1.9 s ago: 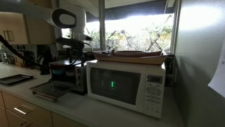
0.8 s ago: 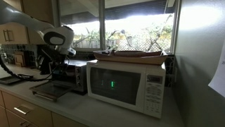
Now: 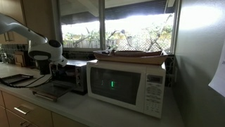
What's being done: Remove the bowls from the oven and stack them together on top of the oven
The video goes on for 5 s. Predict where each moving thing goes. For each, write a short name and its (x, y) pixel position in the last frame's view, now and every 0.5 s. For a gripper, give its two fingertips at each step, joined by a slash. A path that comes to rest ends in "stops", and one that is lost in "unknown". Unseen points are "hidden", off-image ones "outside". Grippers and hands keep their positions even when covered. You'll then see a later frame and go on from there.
blue bowl: (59, 71) hidden hidden hidden hidden hidden (34, 61) (47, 58) (59, 59) (63, 60) (63, 60)
gripper: (56, 76)/(54, 68) (55, 76)/(55, 68) (56, 79)/(56, 71) (57, 78)/(57, 72) (56, 74)/(56, 73) (52, 76)/(52, 75) (40, 66)/(40, 65) (47, 61)/(47, 60) (61, 62)/(61, 62) (64, 62)/(64, 60) (61, 61)/(60, 56)

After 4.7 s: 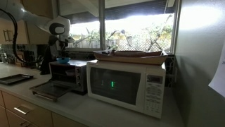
pink bowl: (71, 73) (71, 73) (71, 73) (71, 73) (71, 73) (71, 73) (69, 73) (65, 72) (57, 72) (51, 65) (43, 54)
gripper: (63, 60)/(63, 56) (59, 66)/(55, 60) (61, 77)/(58, 70) (65, 80)/(66, 72) (64, 79)/(66, 70) (66, 80)/(68, 73) (68, 77)/(68, 75) (66, 77)/(66, 76) (56, 78)/(56, 77) (52, 71)/(52, 71) (45, 57)/(45, 57)

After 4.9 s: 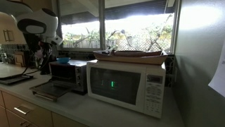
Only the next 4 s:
pink bowl: (43, 54) (47, 51) (58, 54) (60, 55) (63, 55) (63, 59) stops
gripper: (45, 59)/(45, 58) (49, 56)/(49, 55) (58, 57)/(58, 56) (64, 57)/(64, 57) (63, 58)/(63, 57) (63, 57)/(62, 55) (64, 56)/(63, 53) (60, 47)/(55, 44) (57, 37)/(49, 35)

